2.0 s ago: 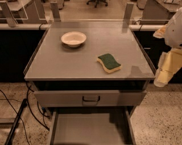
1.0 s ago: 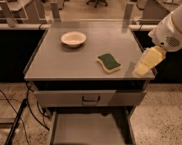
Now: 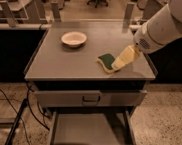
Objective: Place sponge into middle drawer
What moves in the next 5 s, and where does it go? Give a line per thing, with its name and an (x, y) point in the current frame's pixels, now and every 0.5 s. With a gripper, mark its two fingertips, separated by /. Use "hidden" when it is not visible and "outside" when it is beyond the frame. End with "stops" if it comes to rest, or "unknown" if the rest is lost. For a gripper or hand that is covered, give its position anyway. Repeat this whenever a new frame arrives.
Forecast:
robot gripper: (114, 67)/(136, 36) (113, 68)/(135, 39) (111, 68)/(133, 42) (107, 67)/(128, 43) (102, 67)/(123, 45) (97, 68)/(118, 47) (92, 69)/(113, 49) (93, 71)/(113, 51) (94, 71)/(114, 52) (97, 68)/(114, 53) (101, 65)/(111, 57)

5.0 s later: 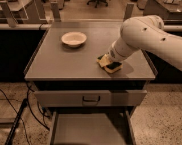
green and yellow sponge: (109, 63) (111, 64) (112, 63) (112, 64) (119, 69) (125, 73) (124, 74) (124, 81) (126, 91) (122, 101) (116, 107)
robot gripper: (101, 65)/(111, 57) (103, 66)/(113, 58) (104, 66)/(114, 58) (105, 67)/(115, 58) (112, 73)/(121, 61) (118, 78)/(126, 63) (117, 80)/(125, 64) (117, 86)/(124, 70) (120, 97)/(126, 80) (116, 106)/(121, 90) (110, 113)/(114, 97)

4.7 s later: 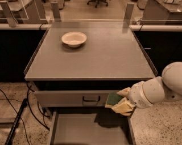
green and yellow sponge: (120, 104) (114, 108) (112, 115) (110, 124) (108, 126) (107, 128) (104, 128) (100, 127) (99, 127) (100, 127) (101, 127)
robot gripper: (113, 110)/(118, 93) (109, 114)/(112, 99) (107, 122)/(110, 106) (105, 131)/(107, 115) (104, 134)/(106, 117) (102, 136)/(104, 119) (99, 136)/(101, 119) (95, 135)/(97, 119) (95, 134)/(96, 119) (95, 133)/(97, 119) (97, 133)/(99, 120)

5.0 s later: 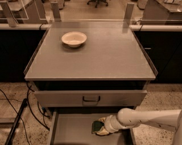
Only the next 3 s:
robot gripper: (97, 133)/(99, 120) (97, 134)/(99, 121) (98, 135)/(99, 121) (97, 136)/(99, 121) (97, 137)/(100, 121) (100, 143)/(102, 116) (102, 144)/(105, 114)

